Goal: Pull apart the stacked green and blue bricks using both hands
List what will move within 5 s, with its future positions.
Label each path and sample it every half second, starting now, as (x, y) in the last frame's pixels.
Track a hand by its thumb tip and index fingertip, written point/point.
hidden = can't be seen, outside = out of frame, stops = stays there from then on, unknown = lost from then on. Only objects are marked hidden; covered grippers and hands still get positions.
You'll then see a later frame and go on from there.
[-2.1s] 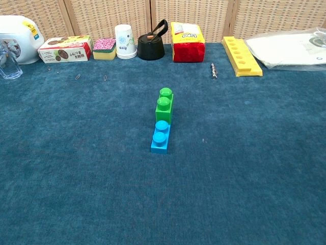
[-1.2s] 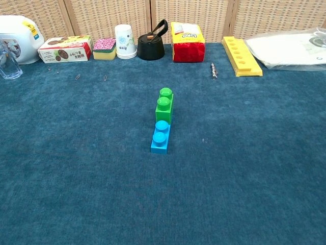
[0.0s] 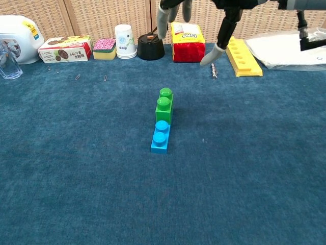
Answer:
green two-stud brick: (165, 106) (165, 106) (165, 106) (165, 106) (166, 106) (173, 106) (173, 104) (181, 77) (221, 31) (251, 22) (260, 18)
long blue four-stud brick: (162, 130) (162, 130) (162, 130) (162, 130) (162, 130) (165, 129) (162, 125) (161, 93) (192, 34) (224, 10) (233, 8)
left robot hand: outside outside outside outside outside outside outside outside outside (3, 40)/(4, 28) (54, 53)/(82, 13)
right robot hand: (202, 63)/(161, 37) (188, 85)/(147, 69) (178, 99)/(137, 91) (175, 107)/(136, 100) (181, 109)/(146, 104) (185, 115)/(164, 107) (182, 113)/(164, 104) (187, 87)/(172, 68) (219, 41)/(214, 14) (245, 24)/(256, 0) (257, 12)/(270, 3)

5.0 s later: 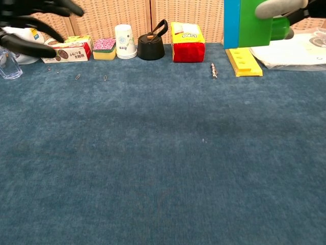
green two-stud brick: (260, 18) (260, 15) (252, 15) (241, 20) (236, 22) (235, 21) (236, 17) (240, 12) (248, 30) (252, 69) (251, 111)
long blue four-stud brick: (233, 8) (232, 5) (224, 4) (214, 9) (208, 11) (205, 11) (203, 9) (197, 5) (169, 15) (124, 28) (72, 38)
left robot hand: (54, 53)/(82, 13) (137, 28)/(151, 7) (170, 17)/(183, 12) (183, 14)/(195, 12) (192, 16)/(202, 12) (200, 18)/(207, 10) (204, 14)/(204, 5) (195, 3)/(195, 0) (155, 0)/(161, 0) (108, 3)/(120, 0) (64, 7)/(81, 0)
right robot hand: (257, 12)/(270, 3) (259, 6)/(271, 1) (253, 5)/(264, 0) (241, 13)/(254, 4) (234, 16)/(248, 6) (230, 12)/(245, 4) (229, 6)/(244, 1) (235, 1)/(247, 0) (242, 26)/(248, 11) (246, 73)/(245, 48) (248, 121)/(243, 98)

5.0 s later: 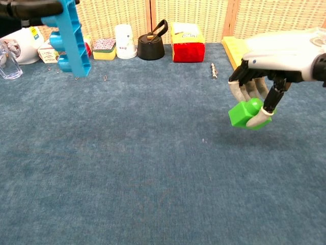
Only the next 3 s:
green two-stud brick: (251, 114) (245, 122) (239, 129) stops
long blue four-stud brick: (69, 38) (58, 55) (74, 76) (90, 90) (98, 96) stops
left robot hand: (61, 8)/(78, 1) (60, 49)/(80, 21) (75, 72)/(89, 41) (95, 89)/(108, 47) (91, 93)/(102, 38) (43, 79)/(49, 16) outside
right robot hand: (248, 125)/(242, 102) (248, 128)/(237, 106) (250, 105)/(227, 75) (284, 55)/(269, 36) (318, 14)/(315, 9) outside outside

